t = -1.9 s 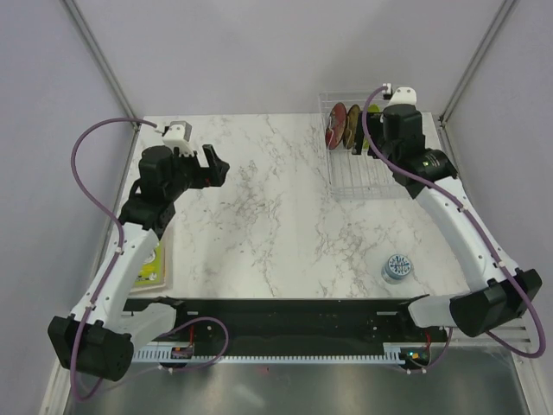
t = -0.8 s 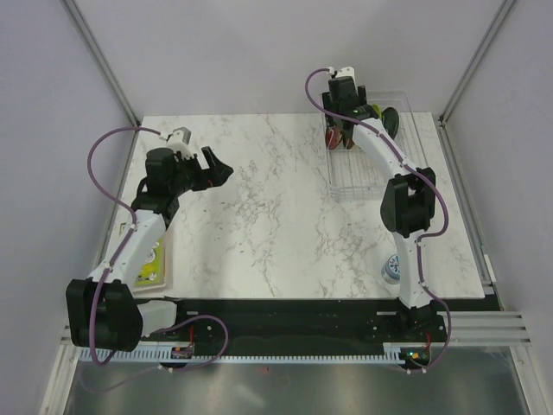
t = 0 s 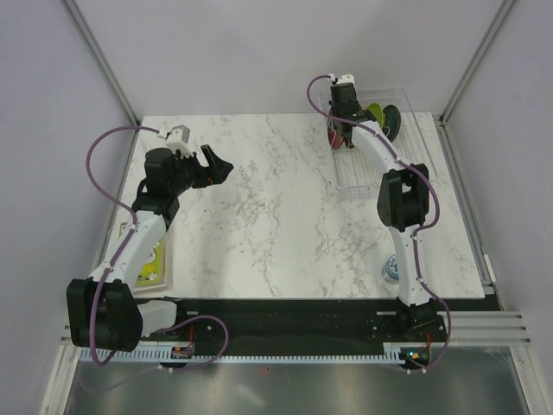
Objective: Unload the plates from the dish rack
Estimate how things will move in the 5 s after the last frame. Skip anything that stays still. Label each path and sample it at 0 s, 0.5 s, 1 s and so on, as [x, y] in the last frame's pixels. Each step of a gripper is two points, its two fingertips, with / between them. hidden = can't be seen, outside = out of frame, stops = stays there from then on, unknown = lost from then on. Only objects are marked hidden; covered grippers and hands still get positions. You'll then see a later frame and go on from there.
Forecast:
red floral plate: [336, 126] hidden [333, 98] [283, 182] [249, 193] [236, 198] [225, 205] [220, 209] stops
robot's left gripper: [208, 168]/[231, 165] [208, 174]/[231, 168] [207, 179]/[228, 171] [207, 198]/[220, 186] [215, 200]/[224, 190] [221, 191]/[221, 191] [206, 201]/[206, 201] [203, 204]/[205, 202] [196, 212]/[205, 204] [191, 208]/[202, 201] [192, 199]/[205, 192]
robot's right gripper: [347, 121]/[347, 121] [341, 112]/[341, 112] [349, 100]/[349, 100] [298, 180]/[298, 180] [263, 188]/[263, 188] [252, 197]/[252, 197] [283, 161]/[303, 161] [323, 129]/[347, 129] [339, 127]/[363, 128] [349, 113]/[372, 114] [363, 122]/[364, 122]

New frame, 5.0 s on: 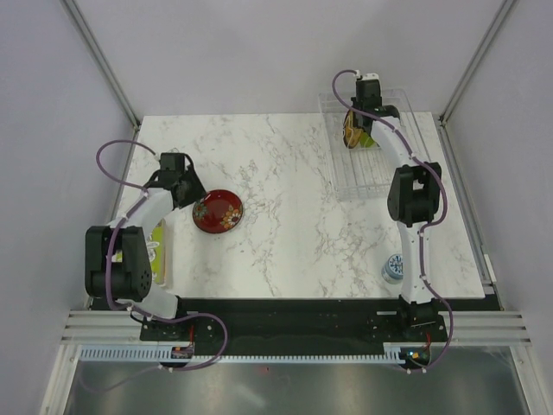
yellow patterned plate: [352, 126] hidden [327, 131] [296, 165] [269, 180] [261, 181] [260, 188] [252, 197] [227, 205] [217, 209] [218, 211]
robot's left gripper: [192, 200]/[204, 194] [195, 191]/[209, 185] [203, 186]/[219, 179] [228, 189]/[240, 184] [233, 199]/[243, 194] [227, 195]/[238, 189] [229, 193]/[240, 188] [238, 187]/[238, 187] [209, 201]/[209, 201] [198, 207]/[202, 204] [189, 215]/[208, 201]
robot's right gripper: [362, 122]/[363, 122] [359, 116]/[360, 115] [365, 109]/[366, 109] [306, 177]/[307, 177] [277, 179]/[277, 179] [283, 178]/[284, 178] [275, 186]/[276, 186] [265, 192]/[274, 193] [302, 170]/[320, 173] [308, 185]/[326, 186] [320, 172]/[341, 173]

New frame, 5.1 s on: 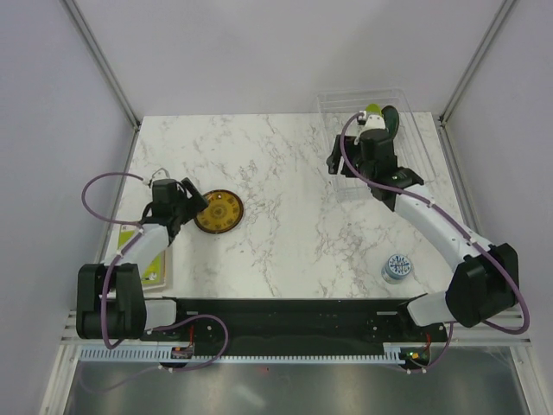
lime green plate: [371, 125] [371, 125] [369, 126] [368, 126] hidden [319, 144] [291, 180] [277, 182] [272, 188] [226, 196] [216, 206]
robot's left gripper: [186, 214]/[205, 200] [202, 192]/[222, 183] [217, 182]/[239, 176] [219, 184]/[240, 178] [218, 186]/[240, 179] [229, 177]/[248, 172] [248, 179]/[264, 176] [256, 183]/[264, 182] [255, 184]/[255, 184] [210, 194]/[210, 194] [202, 208]/[202, 208]
robot's right gripper: [329, 161]/[352, 162] [363, 118]/[386, 120] [379, 117]/[385, 117] [380, 118]/[380, 118] [379, 101]/[379, 101] [358, 117]/[358, 117] [309, 174]/[309, 174] [294, 178]/[294, 178] [286, 182]/[297, 184] [308, 174]/[323, 176] [313, 184]/[328, 186]

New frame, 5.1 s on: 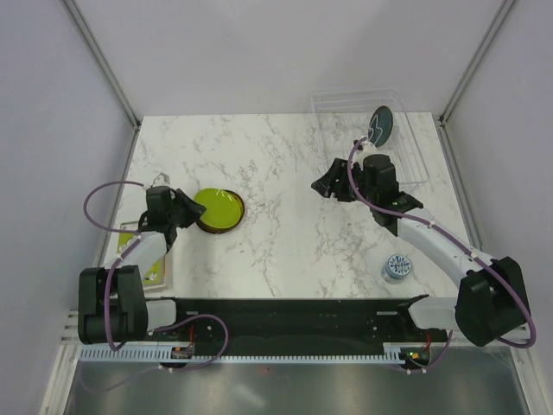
dark teal plate: [381, 126] [381, 126] hidden [379, 127] [379, 127] hidden hidden hidden hidden [297, 177] [278, 188]
robot's left gripper: [201, 210]/[204, 208] [194, 221]/[213, 206] [187, 210]/[207, 196] [219, 177]/[240, 174] [229, 182]/[249, 178] [229, 181]/[250, 178] [229, 181]/[250, 178] [225, 182]/[246, 178] [226, 184]/[246, 180] [233, 193]/[250, 191] [239, 197]/[253, 194]
robot's right gripper: [313, 185]/[328, 187] [319, 186]/[335, 188] [354, 146]/[377, 148] [380, 120]/[401, 122] [383, 118]/[398, 118] [392, 118]/[392, 118] [389, 118]/[390, 118] [399, 104]/[400, 104] [362, 120]/[363, 120] [308, 178]/[308, 178] [278, 185]/[279, 185]

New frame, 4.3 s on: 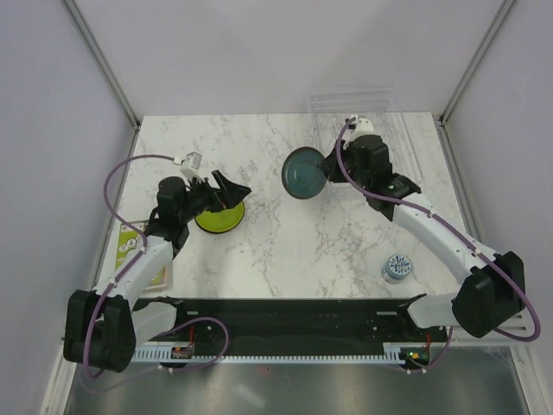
dark teal plate: [304, 173] [286, 184] [267, 195] [251, 205] [232, 208] [218, 211] [217, 211] [215, 211] [215, 210] [222, 208] [221, 209]
robot's left gripper: [231, 192]/[249, 188] [237, 198]/[252, 195] [248, 191]/[248, 191] [236, 199]/[238, 199] [209, 202]/[211, 201] [206, 204]/[208, 203] [202, 207]/[216, 198] [198, 212]/[217, 200] [191, 210]/[212, 197] [197, 207]/[221, 196] [187, 202]/[212, 191]
robot's right gripper: [321, 164]/[321, 164] [286, 183]/[287, 183] [274, 193]/[274, 193] [275, 190]/[287, 191] [289, 187]/[302, 187] [288, 194]/[301, 194] [288, 199]/[300, 199] [288, 199]/[301, 199] [292, 201]/[305, 201] [295, 202]/[309, 201] [304, 204]/[319, 203]

